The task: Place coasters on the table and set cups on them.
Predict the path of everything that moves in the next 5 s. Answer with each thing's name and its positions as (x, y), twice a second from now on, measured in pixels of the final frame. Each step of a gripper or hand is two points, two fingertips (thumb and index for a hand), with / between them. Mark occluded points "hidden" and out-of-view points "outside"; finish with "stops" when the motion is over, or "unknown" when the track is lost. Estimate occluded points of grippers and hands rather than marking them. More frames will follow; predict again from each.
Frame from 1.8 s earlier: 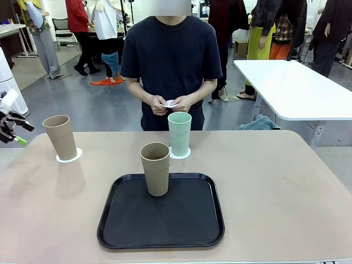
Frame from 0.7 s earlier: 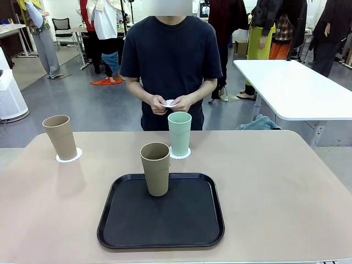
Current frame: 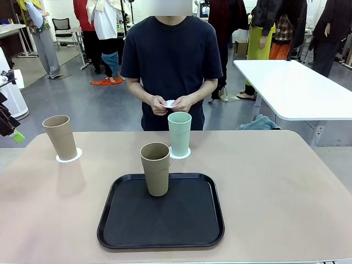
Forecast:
white paper coaster: (170, 104) (170, 104) (169, 104) (169, 104) (169, 104) (169, 103) (170, 103) (171, 105) (192, 99) (217, 98) (240, 121)
hand on the right: (172, 104)/(172, 108) (173, 105)/(173, 109) (172, 105)/(172, 109) (172, 105)/(172, 109) (172, 105)/(172, 109) (172, 104)/(172, 108) (173, 104)/(172, 108) (174, 105)/(174, 109) (196, 100)/(194, 104) (219, 97)/(215, 101) (223, 108)/(222, 113)
robot's left gripper: (21, 140)/(18, 126) (20, 139)/(17, 127) (10, 144)/outside (10, 144)/outside (5, 126)/outside outside outside outside outside stops

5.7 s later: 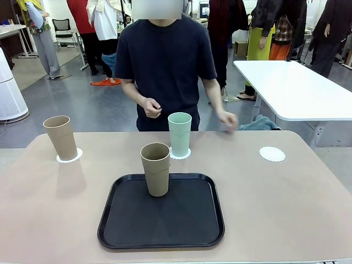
hand on the left: (160, 107)/(161, 111) (161, 113)/(159, 119) (153, 113)/(152, 120) outside outside outside outside outside outside outside outside
hand on the right: (228, 124)/(232, 129) (153, 114)/(149, 125) (145, 114)/(142, 126) outside outside outside outside outside outside outside outside
robot's right gripper: outside outside outside (298, 120)/(286, 113) (265, 143)/(252, 147) (267, 140)/(255, 144) (254, 144)/(246, 150) (213, 124)/(215, 137) (214, 134)/(216, 147) (210, 142)/(212, 157) (211, 142)/(213, 156)

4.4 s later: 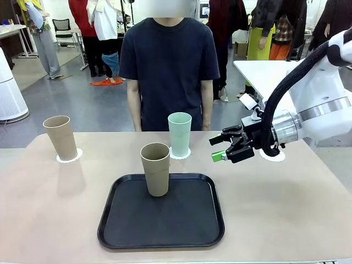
robot's right gripper: (210, 143)/(212, 158) (212, 142)/(214, 156) (202, 149)/(201, 165) (188, 164)/(185, 180) (182, 162)/(180, 178) (180, 164)/(179, 181) (173, 167)/(173, 185) (170, 168)/(170, 186) (164, 171)/(164, 189) (163, 171)/(164, 190) (163, 168)/(163, 186)

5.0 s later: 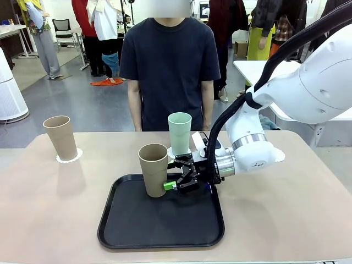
brown cup: (154, 170) (153, 170) (152, 169) (150, 169) (147, 168) (165, 140) (182, 111) (200, 83) (202, 85) (205, 85) (246, 84)
robot's right gripper: (163, 168)/(163, 186) (160, 168)/(160, 186) (154, 166)/(154, 184) (148, 169)/(148, 186) (142, 175)/(142, 184) (144, 170)/(143, 184) (159, 131)/(156, 144) (197, 93)/(190, 102) (200, 94)/(193, 104) (201, 94)/(194, 103) (252, 98)/(252, 105)

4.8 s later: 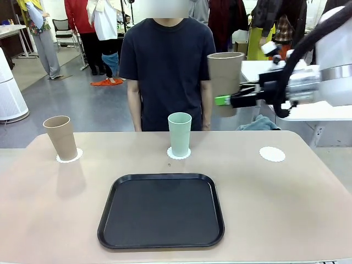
brown cup: (225, 84) (276, 84) (306, 84) (306, 86) (305, 104) (299, 119) (290, 120) (283, 119) (283, 122) (284, 127) (282, 132)
robot's right gripper: (226, 94)/(221, 101) (285, 99)/(290, 106) (293, 93)/(296, 99) (292, 95)/(296, 101) (295, 113)/(299, 122) (287, 127)/(293, 138) (276, 124)/(276, 133) (273, 124)/(273, 132) (273, 126)/(274, 134) (274, 132)/(277, 141) (272, 136)/(274, 145)

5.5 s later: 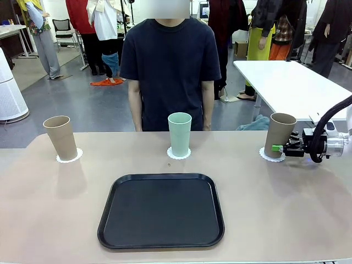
robot's right gripper: (271, 138)/(272, 147) (270, 138)/(271, 147) (270, 139)/(271, 149) (270, 140)/(272, 151) (270, 140)/(271, 151) (271, 141)/(273, 153) (273, 143)/(275, 155) (276, 141)/(278, 153) (281, 139)/(283, 151) (296, 137)/(297, 150) (311, 131)/(312, 146)

